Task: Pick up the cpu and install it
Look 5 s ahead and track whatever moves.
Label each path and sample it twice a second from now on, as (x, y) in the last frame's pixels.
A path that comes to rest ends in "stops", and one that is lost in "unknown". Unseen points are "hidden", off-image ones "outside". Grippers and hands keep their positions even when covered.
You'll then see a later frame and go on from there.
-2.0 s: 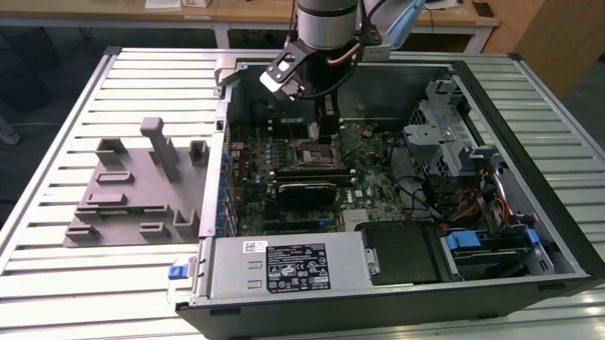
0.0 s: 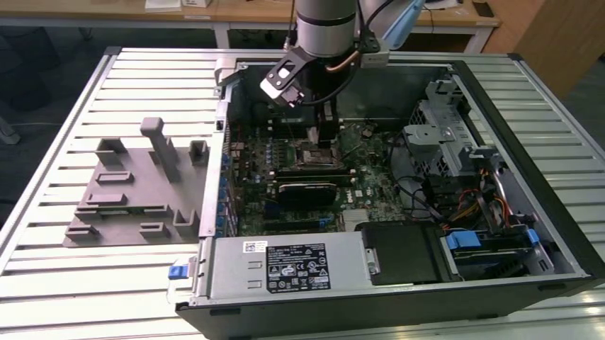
square cpu chip: (320, 137) (319, 138) (319, 140) (319, 141) (319, 142) (319, 143) (319, 144) (319, 145) stops

